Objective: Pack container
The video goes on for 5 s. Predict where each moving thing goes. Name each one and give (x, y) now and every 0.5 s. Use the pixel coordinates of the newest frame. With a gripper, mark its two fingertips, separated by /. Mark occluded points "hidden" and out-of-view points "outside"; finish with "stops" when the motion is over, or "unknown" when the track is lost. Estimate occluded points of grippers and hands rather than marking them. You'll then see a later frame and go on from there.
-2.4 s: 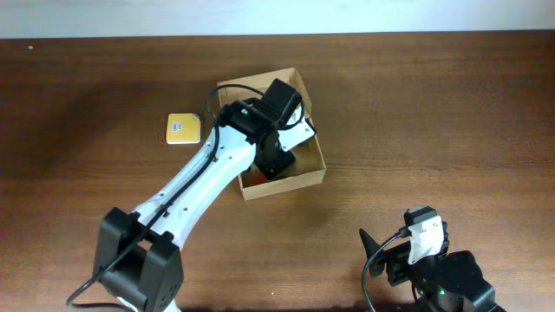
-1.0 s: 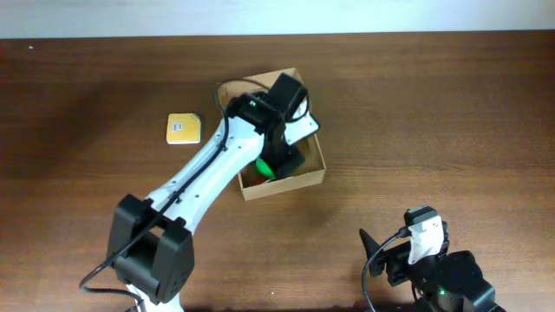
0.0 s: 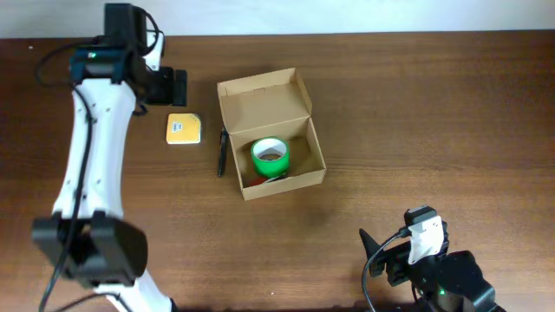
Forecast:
small yellow notepad: (183, 128) (183, 128) (183, 128) (183, 128) (183, 128) (182, 127) (180, 118) (175, 94) (208, 89) (253, 102) (266, 129)
robot's left gripper: (135, 93)/(182, 95) (162, 119)/(201, 121) (167, 119)/(203, 120) (168, 123)/(203, 125) (169, 129)/(203, 131) (178, 129)/(198, 130) (177, 122)/(197, 123) (169, 93)/(190, 94) (197, 69)/(219, 74) (260, 98)/(278, 111) (264, 132)/(282, 146)

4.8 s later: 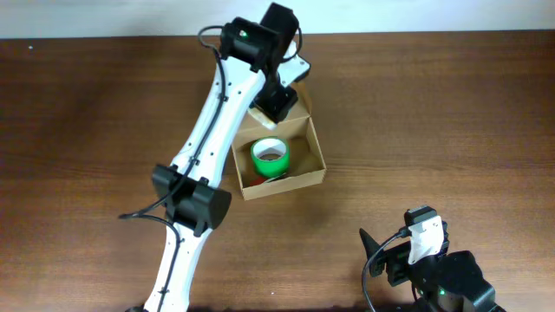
small yellow notepad: (267, 113) (264, 153) (264, 154) (265, 152) (265, 152) (265, 152) (265, 152) (265, 152) (267, 151) (273, 149) (274, 149)
cardboard box with hinged lid: (271, 134) (271, 134) (271, 134) (271, 134) (271, 134) (271, 134) (271, 134) (271, 134) (274, 134) (283, 133) (285, 133)
robot's left gripper: (266, 106)/(285, 120) (260, 148)/(277, 161) (256, 146)/(285, 170) (255, 131)/(286, 157) (146, 99)/(201, 107) (161, 169)/(208, 168) (186, 171)/(226, 168) (190, 169)/(228, 166) (192, 164)/(228, 162) (201, 163)/(230, 164) (211, 160)/(220, 161)

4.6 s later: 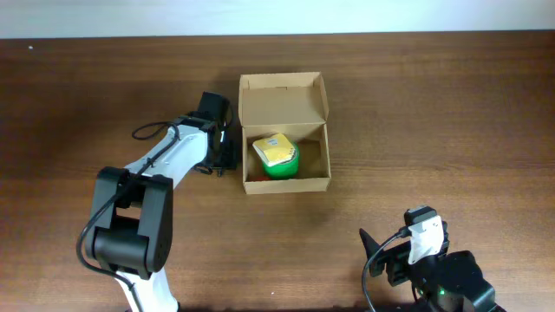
black pen: (222, 153) (218, 153) (219, 153) (218, 151) hidden hidden hidden hidden hidden hidden (299, 178)
robot's left gripper: (202, 162)/(229, 163) (214, 161)/(216, 161) (215, 161)/(216, 161) (213, 141)/(213, 141) (236, 122)/(237, 123) (281, 147)/(282, 148) (286, 163)/(287, 163) (284, 166)/(285, 167) (278, 162)/(289, 175) (275, 147)/(300, 171) (281, 108)/(319, 134)
robot's right gripper: (362, 231)/(406, 213) (362, 231)/(406, 213) (362, 231)/(406, 213) (362, 231)/(406, 213) (362, 231)/(406, 213) (362, 231)/(406, 213) (362, 231)/(406, 213) (362, 231)/(406, 213) (362, 231)/(406, 213) (362, 231)/(406, 213) (360, 211)/(404, 192)

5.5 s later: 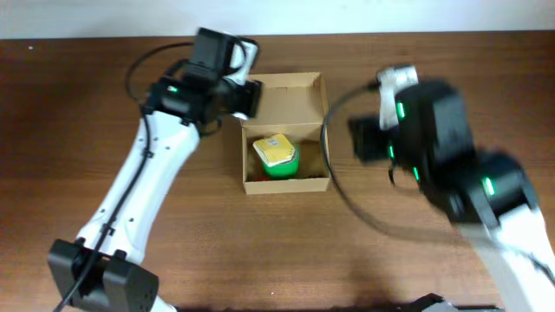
cardboard box with hinged lid: (285, 133) (285, 133) (285, 133) (285, 133) (285, 133) (285, 133) (286, 127) (285, 124) (284, 132) (285, 143) (286, 152)
robot's left gripper: (232, 88)/(258, 94) (200, 65)/(200, 65) (213, 101)/(213, 101) (231, 112)/(231, 112) (242, 117)/(242, 117) (247, 112)/(247, 112) (253, 98)/(253, 98) (257, 86)/(257, 86) (261, 65)/(261, 65) (264, 77)/(264, 77) (258, 101)/(258, 101)
robot's right gripper: (351, 120)/(380, 113) (391, 82)/(391, 82) (373, 104)/(373, 104) (354, 104)/(354, 104) (332, 109)/(332, 109) (321, 109)/(321, 109) (311, 102)/(311, 102) (313, 97)/(313, 97) (316, 84)/(316, 84) (326, 95)/(326, 95) (311, 126)/(311, 126)

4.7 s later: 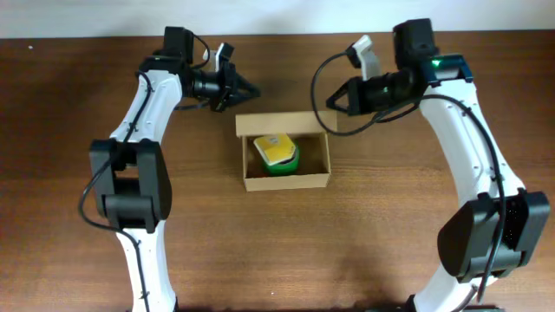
robot's left gripper: (260, 94)/(260, 94) (248, 108)/(248, 108) (220, 120)/(220, 120) (216, 121)/(216, 121) (210, 122)/(219, 121) (186, 119)/(230, 115) (157, 149)/(207, 151) (155, 202)/(204, 209) (158, 212)/(207, 220) (143, 208)/(195, 213) (138, 222)/(187, 223)
robot's right gripper: (327, 106)/(327, 106) (298, 142)/(298, 142) (290, 154)/(290, 154) (288, 161)/(288, 161) (288, 161)/(288, 161) (269, 157)/(304, 132) (310, 183)/(347, 144) (353, 247)/(391, 205) (361, 255)/(400, 212) stops

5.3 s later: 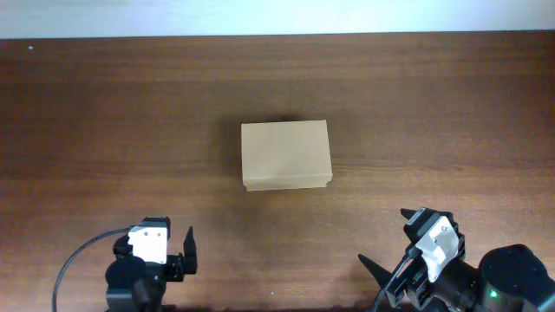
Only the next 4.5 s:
robot's right gripper: (361, 256)/(399, 213) (361, 255)/(399, 213) (361, 256)/(399, 213) (361, 256)/(399, 213) (380, 241)/(426, 215) (382, 233)/(428, 218) (380, 237)/(423, 226) (381, 231)/(423, 228) stops

